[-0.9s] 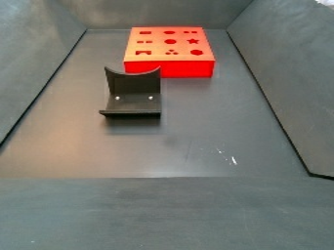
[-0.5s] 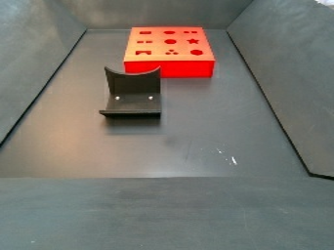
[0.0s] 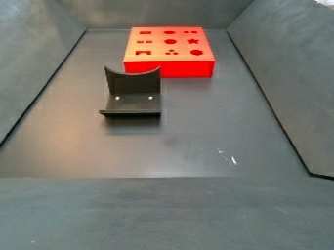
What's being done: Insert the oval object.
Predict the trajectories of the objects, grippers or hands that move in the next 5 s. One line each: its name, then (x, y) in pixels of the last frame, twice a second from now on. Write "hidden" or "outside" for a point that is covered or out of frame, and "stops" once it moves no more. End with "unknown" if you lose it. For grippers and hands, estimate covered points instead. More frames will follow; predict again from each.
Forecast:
yellow oval peg: hidden hidden (182, 6) (182, 8) (179, 10) (174, 10) (169, 9) (172, 11) (172, 12) (169, 14) (169, 16)

